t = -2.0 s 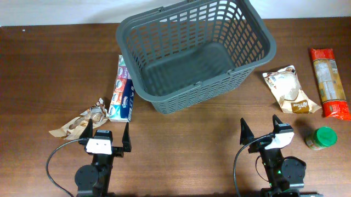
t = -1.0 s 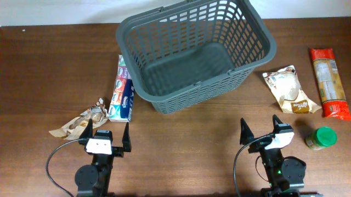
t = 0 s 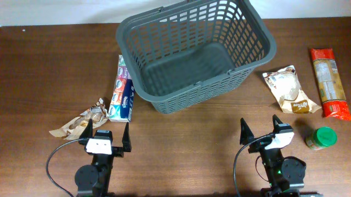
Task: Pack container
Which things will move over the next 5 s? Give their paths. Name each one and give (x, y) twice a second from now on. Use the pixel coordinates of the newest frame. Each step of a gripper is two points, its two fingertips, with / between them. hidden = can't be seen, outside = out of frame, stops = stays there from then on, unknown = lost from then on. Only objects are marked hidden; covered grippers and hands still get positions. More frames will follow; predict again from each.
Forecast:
robot's left gripper: (95, 121)/(125, 123) (95, 121)/(125, 123) (107, 120)/(135, 126) (130, 125)/(153, 140) (120, 114)/(145, 127) (124, 44)/(150, 73) (129, 51)/(162, 70) (100, 94)/(137, 99) (132, 101)/(168, 111) (149, 107)/(183, 119) (157, 119)/(183, 128)
robot's right gripper: (244, 119)/(271, 116) (244, 119)/(271, 116) (240, 120)/(264, 117) (233, 125)/(253, 119) (259, 109)/(285, 111) (261, 87)/(292, 90) (278, 60)/(316, 65) (268, 46)/(303, 49) outside (235, 17)/(259, 15) (217, 28)/(245, 20)

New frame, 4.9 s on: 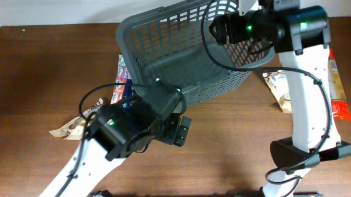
grey plastic basket: (196, 55) (196, 55) (196, 55) (195, 54) (194, 53) (192, 51) (190, 49) (189, 48) (188, 46) stops
robot's left gripper: (152, 117)/(184, 128) (178, 127)/(178, 127) (181, 112)/(181, 112) (175, 105)/(175, 105) (170, 101)/(170, 101) (166, 99)/(166, 99) (155, 91)/(155, 91) (154, 83)/(154, 83) (157, 82)/(157, 82) (149, 80)/(149, 80) (149, 80)/(149, 80)
robot's right gripper: (213, 29)/(243, 20) (231, 30)/(231, 30) (238, 34)/(238, 34) (245, 44)/(245, 44) (246, 49)/(246, 49) (247, 54)/(248, 54) stops

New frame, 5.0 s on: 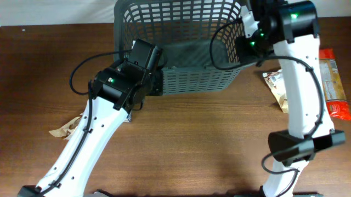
robot's left gripper: (149, 80)/(149, 80) (99, 79)/(133, 79) (19, 107)/(59, 88) (27, 101)/(65, 85) (30, 100)/(67, 84) (33, 100)/(70, 84) (33, 100)/(70, 84) (34, 103)/(71, 88) stops
robot's right gripper: (246, 56)/(246, 56) (282, 51)/(323, 53) outside outside outside (326, 122)/(342, 148) (320, 124)/(335, 150) (317, 125)/(332, 150) (316, 125)/(331, 149) (316, 124)/(330, 149) (308, 125)/(323, 148)

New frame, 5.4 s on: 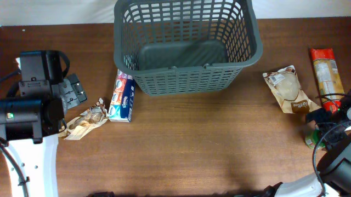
green-lidded jar: (321, 138) (321, 138) (320, 138) (319, 137) (320, 133) (329, 90) (284, 16) (203, 33) (208, 48) (212, 59) (215, 59)
robot's left gripper: (34, 104)/(71, 89) (34, 105)/(72, 90) (34, 106)/(72, 91) (34, 107)/(72, 92) (34, 107)/(72, 92) (34, 105)/(71, 90) (34, 105)/(71, 90) (35, 112)/(73, 98) stops
robot's right gripper: (307, 126)/(322, 149) (305, 127)/(320, 150) (307, 127)/(322, 150) (310, 132)/(320, 146) (308, 134)/(318, 148) (333, 88)/(345, 103) (262, 8)/(281, 9) (197, 33)/(214, 31) (203, 41)/(219, 40) (207, 56)/(223, 55) (213, 58)/(229, 58)

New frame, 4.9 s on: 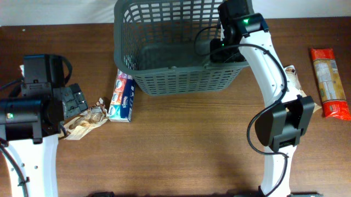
robot's right gripper: (213, 58)/(229, 58) (213, 58)/(229, 58) (213, 58)/(229, 58) (211, 60)/(230, 60) (210, 61)/(231, 60) (228, 19)/(256, 23) (332, 14)/outside (297, 78)/(320, 96) (293, 85)/(319, 94) (286, 84)/(311, 87) (283, 90)/(307, 90)

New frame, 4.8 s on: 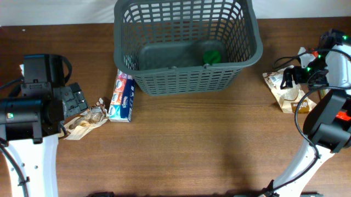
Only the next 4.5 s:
beige pouch of white grains: (290, 91) (290, 91) (290, 91) (291, 91) (291, 91) (293, 92) (295, 92) (295, 92) (295, 91) (303, 63)
robot's right gripper: (282, 88)/(307, 89) (283, 93)/(306, 91) (279, 101)/(301, 99) (277, 103)/(299, 100) (277, 103)/(299, 100) (281, 104)/(304, 101) (282, 104)/(306, 102) (289, 103)/(300, 102) (295, 103)/(295, 103) (296, 77)/(296, 77)

